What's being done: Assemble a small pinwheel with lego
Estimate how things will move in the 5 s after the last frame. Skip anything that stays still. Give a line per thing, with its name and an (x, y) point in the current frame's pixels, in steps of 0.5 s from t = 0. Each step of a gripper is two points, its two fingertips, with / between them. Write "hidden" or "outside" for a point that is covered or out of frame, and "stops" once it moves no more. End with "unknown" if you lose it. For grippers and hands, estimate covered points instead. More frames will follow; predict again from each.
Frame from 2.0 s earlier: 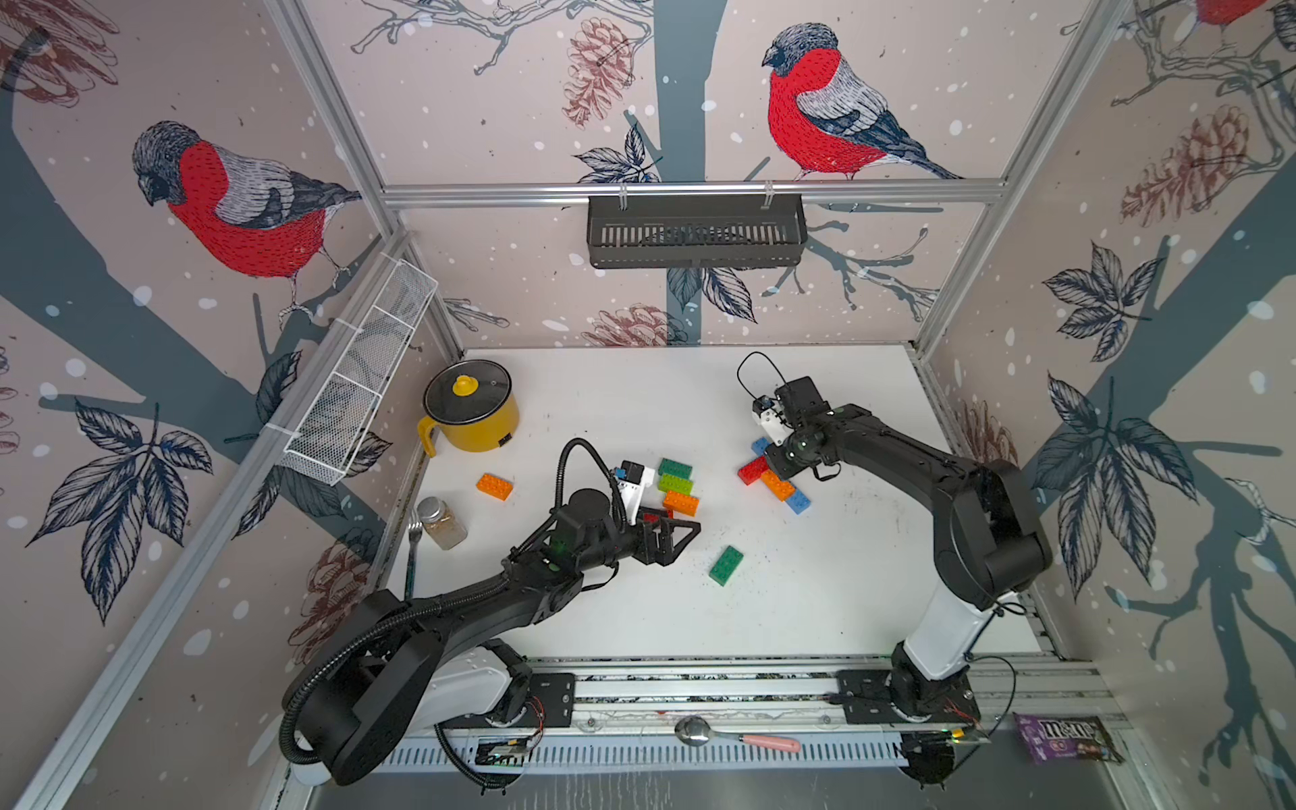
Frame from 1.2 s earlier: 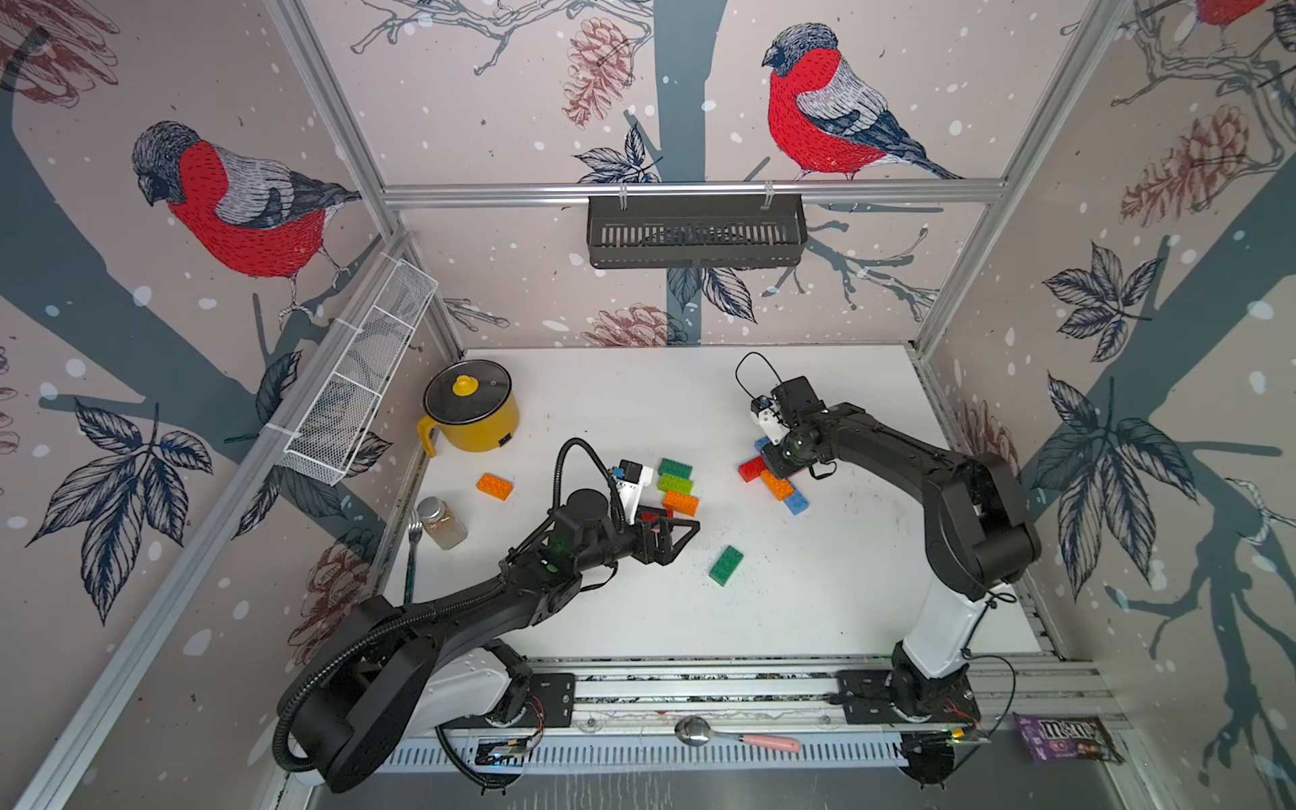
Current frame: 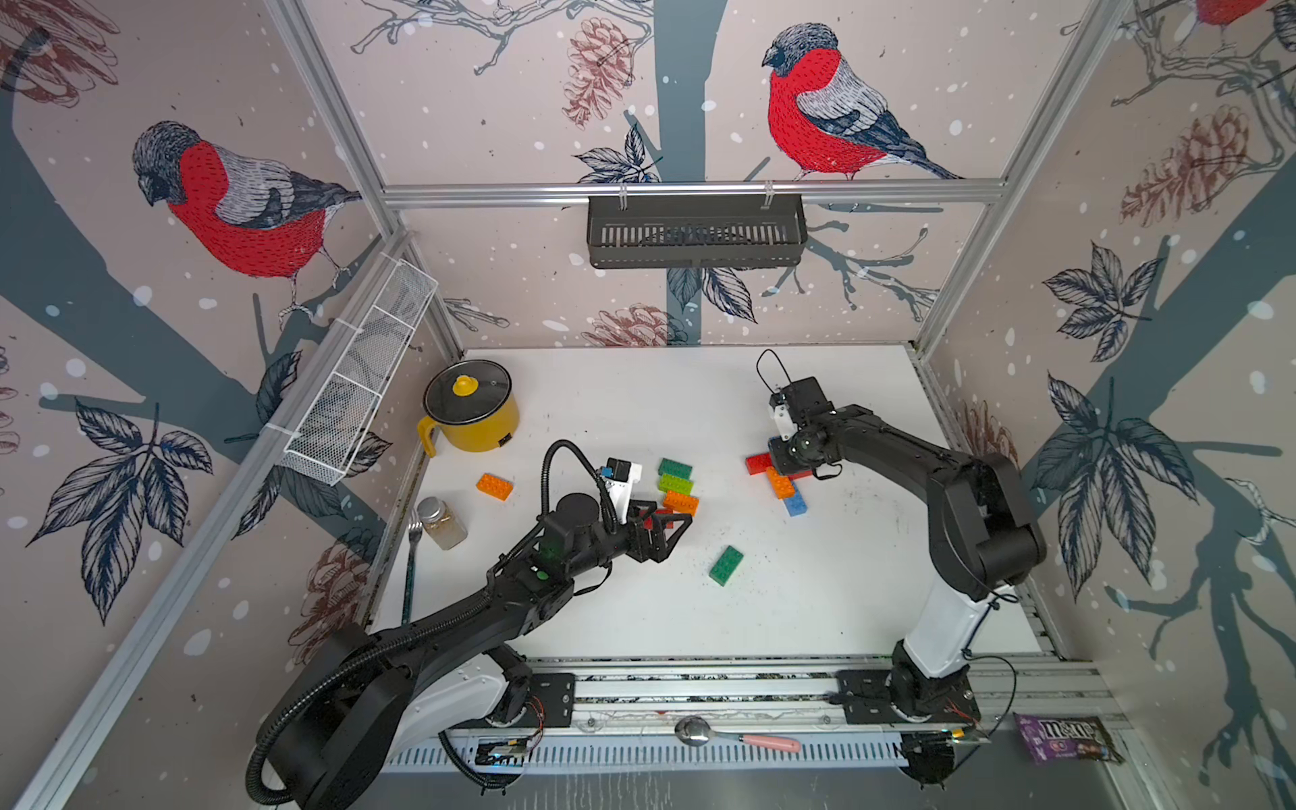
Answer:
red, blue and orange lego pinwheel: (782, 474) (784, 476) (782, 474) (782, 472) (780, 469) (777, 465) (776, 464) (775, 464) (781, 455) (798, 434) (802, 429)
robot's right gripper: (773, 464)/(788, 460) (777, 464)/(793, 462) (778, 460)/(792, 458) (780, 448)/(785, 448) (782, 452)/(784, 452) (780, 453)/(781, 453) (769, 429)/(782, 428) (770, 451)/(786, 449) (767, 449)/(782, 447) (795, 421)/(810, 421) (785, 402)/(824, 401)

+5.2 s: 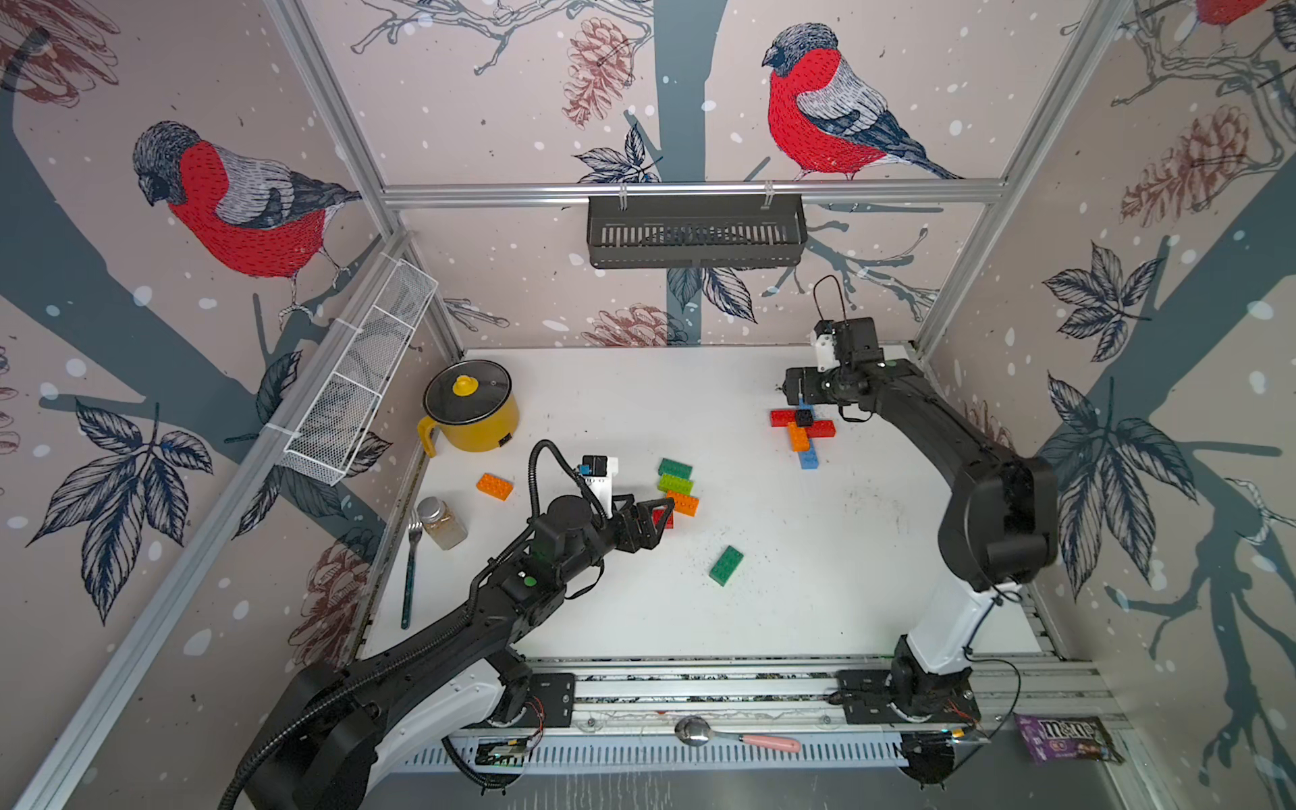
dark green lego brick: (725, 565) (725, 565) (728, 559) (737, 545) (746, 530) (751, 521) stops
robot's left gripper: (634, 497)/(672, 501) (618, 507)/(654, 506) (614, 516)/(652, 513) (612, 514)/(650, 512) (611, 517)/(650, 515) (631, 517)/(665, 517) (620, 501)/(656, 501) (603, 515)/(642, 509) stops
robot's right gripper: (783, 388)/(828, 387) (800, 422)/(846, 432) (729, 527)/(771, 545) (706, 553)/(732, 567) (725, 531)/(739, 535) (742, 515)/(763, 515) (709, 478)/(743, 472) (659, 468)/(690, 456) (658, 471)/(685, 461) (676, 458)/(701, 452) (685, 474)/(701, 470)

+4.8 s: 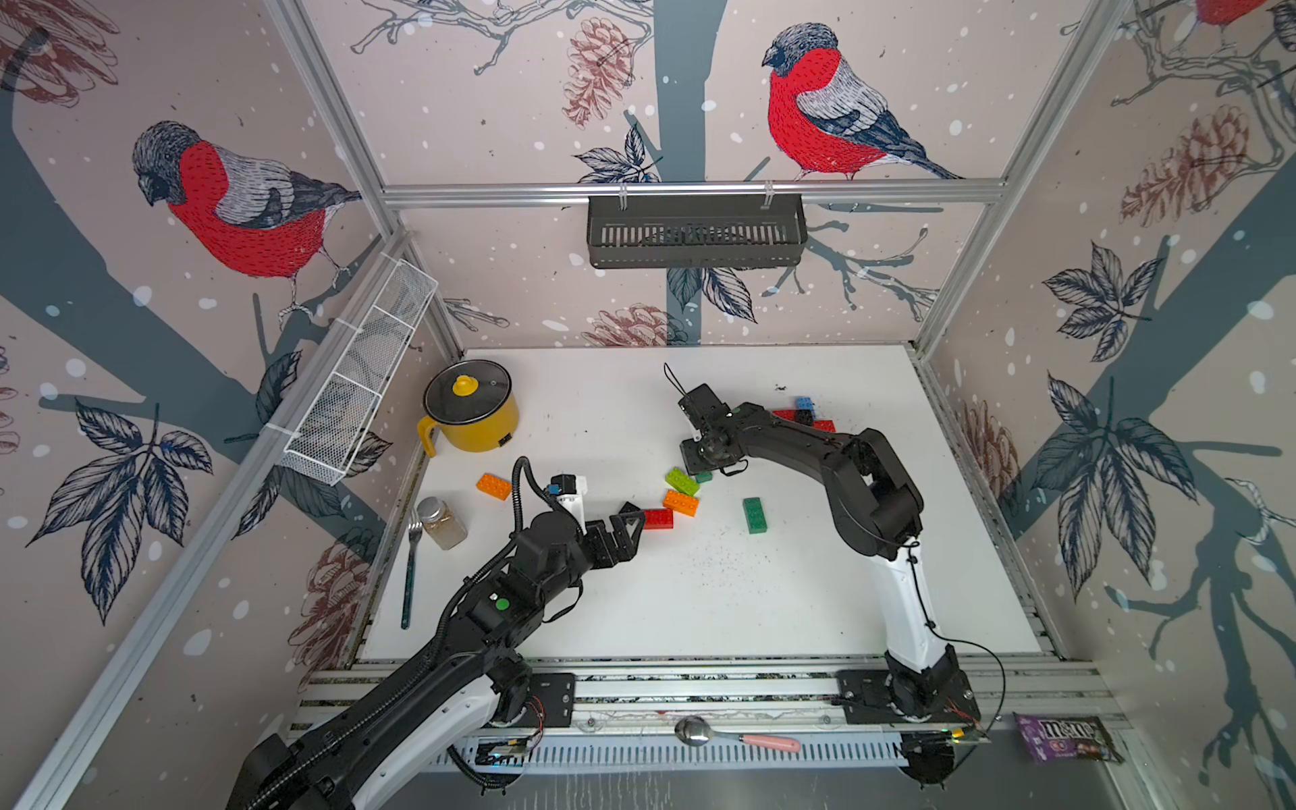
dark green lego brick: (699, 470) hidden hidden hidden (749, 484) stops
robot's left gripper: (605, 523)/(643, 515) (608, 525)/(646, 519) (646, 527)/(678, 532) (649, 526)/(680, 533) (647, 524)/(678, 531) (645, 525)/(677, 531) (644, 525)/(677, 531) (644, 526)/(677, 532) (627, 525)/(658, 527) (610, 543)/(645, 536) (612, 539)/(648, 534)
robot's right gripper: (685, 466)/(708, 460) (693, 467)/(707, 464) (739, 478)/(754, 477) (737, 485)/(752, 484) (738, 488)/(753, 486) (737, 490)/(754, 488) (738, 491)/(755, 489) (734, 489)/(757, 486) (684, 475)/(714, 466) (658, 484)/(687, 472) (676, 480)/(692, 474)

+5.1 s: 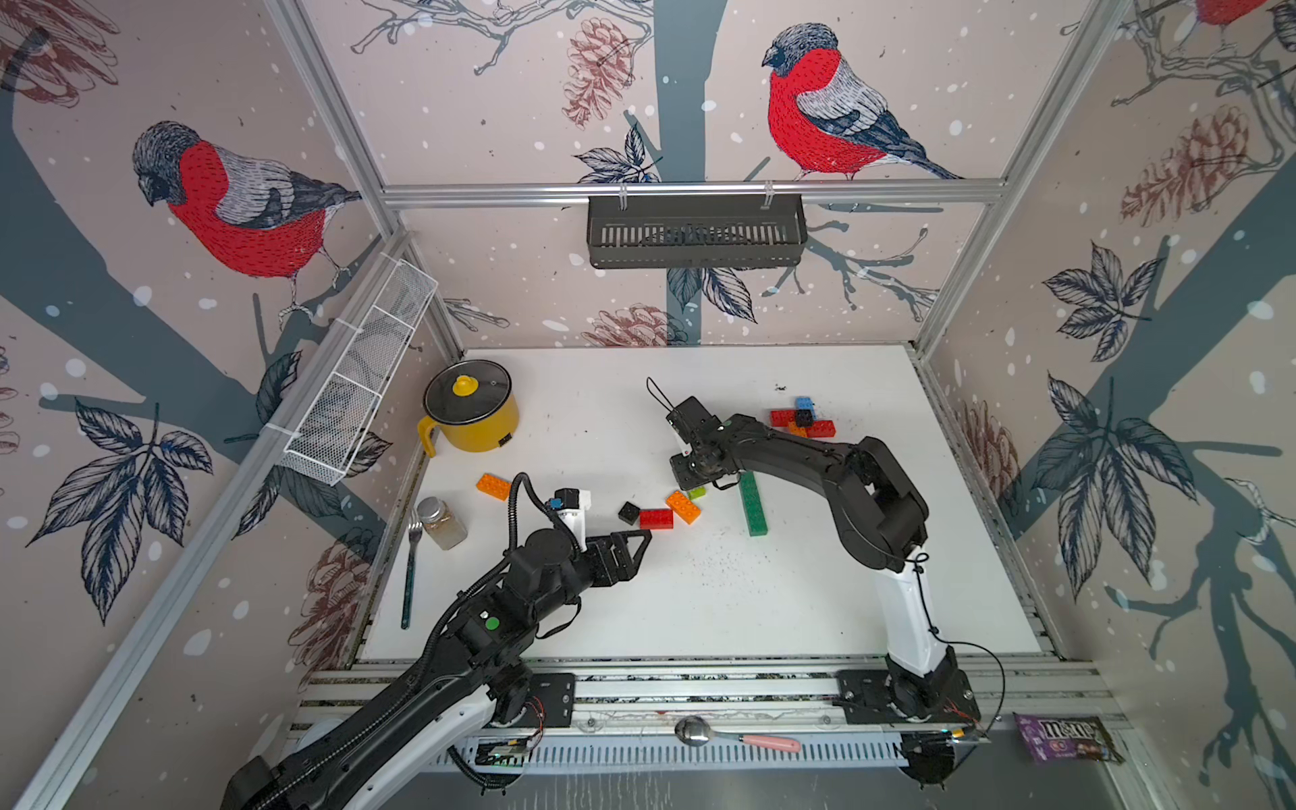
lime green lego brick: (691, 486) (725, 486) (723, 488) (721, 488) (719, 488) hidden hidden hidden (765, 498) stops
robot's left gripper: (613, 539)/(649, 534) (631, 538)/(666, 534) (631, 538)/(666, 534) (631, 540)/(665, 536) (630, 539)/(664, 535) (637, 518)/(670, 521) (675, 527)/(709, 548) stops
robot's right gripper: (679, 478)/(695, 473) (709, 480)/(730, 476) (707, 480)/(729, 476) (706, 484)/(725, 480) (707, 483)/(722, 479) (717, 460)/(733, 457) (757, 497)/(773, 496) stops

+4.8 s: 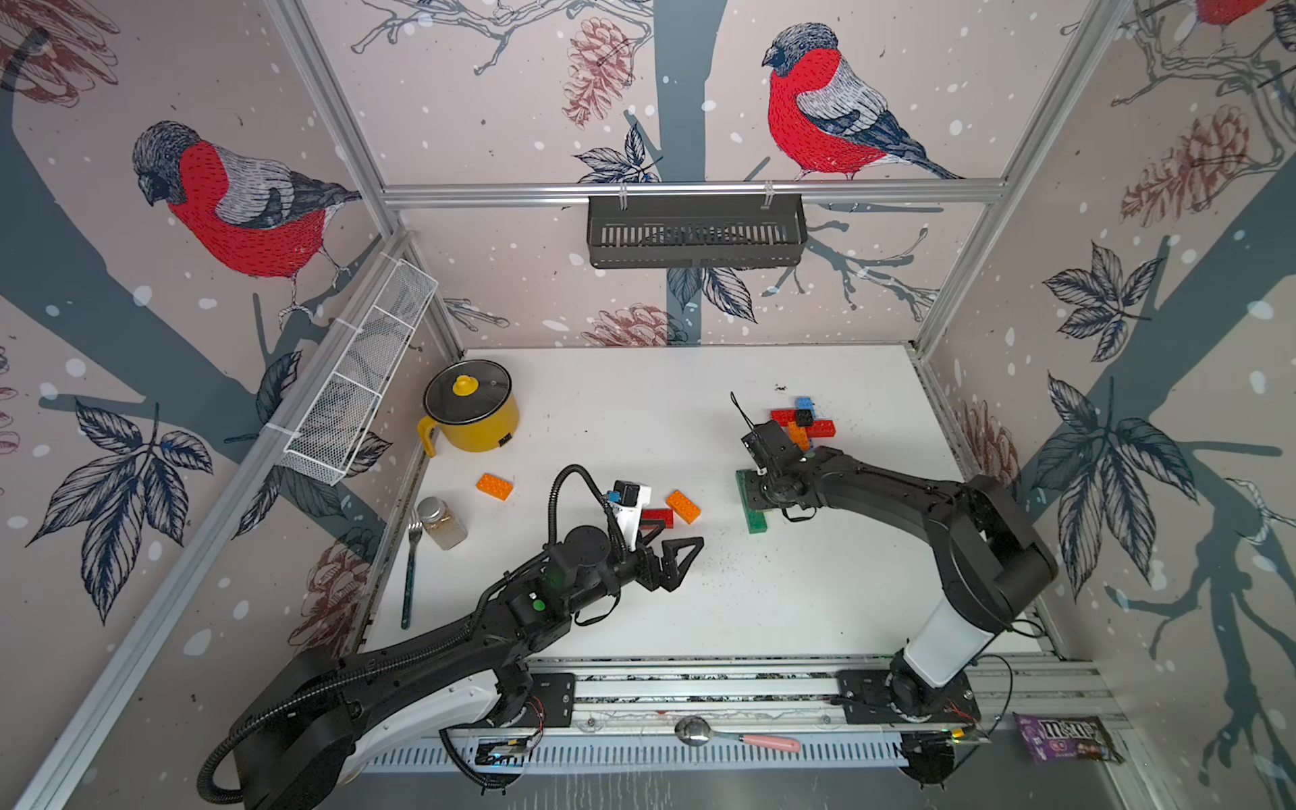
robot's left gripper: (666, 523)/(702, 541) (664, 523)/(700, 540) (657, 522)/(696, 537) (645, 525)/(687, 536) (642, 539)/(684, 539) (659, 548)/(696, 540) (643, 520)/(676, 504) (654, 494)/(689, 483) (646, 514)/(681, 511) (679, 527)/(707, 525) (680, 517)/(703, 514)
robot's right gripper: (751, 495)/(767, 493) (752, 498)/(767, 496) (744, 492)/(759, 489) (752, 500)/(768, 498) (742, 493)/(771, 490) (745, 490)/(788, 486) (756, 498)/(798, 495) stops

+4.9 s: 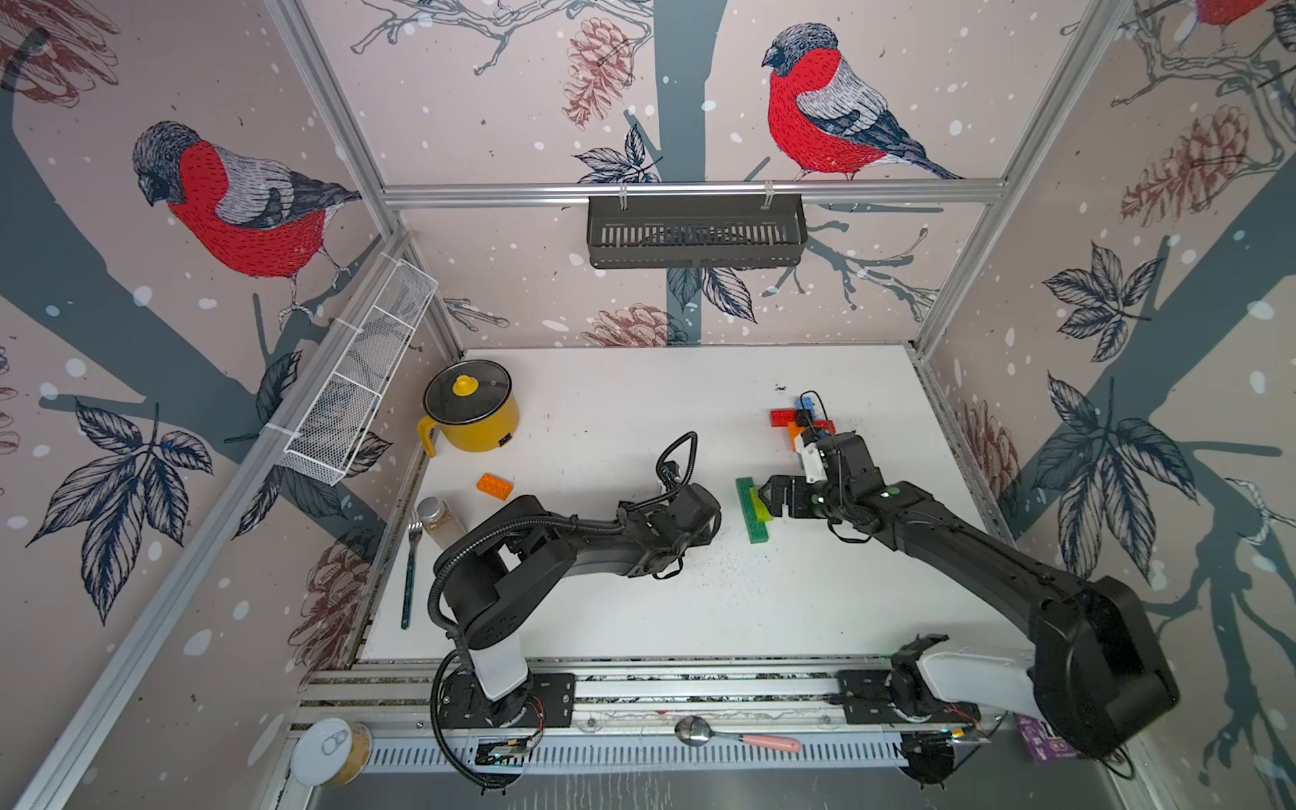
orange lego brick: hidden hidden hidden (709, 506) (726, 511) (738, 513) stops
robot's left gripper: (679, 520)/(704, 516) (682, 514)/(704, 512) (680, 517)/(699, 516) (684, 505)/(701, 509) (721, 518)/(727, 535) (731, 510)/(734, 526) stops

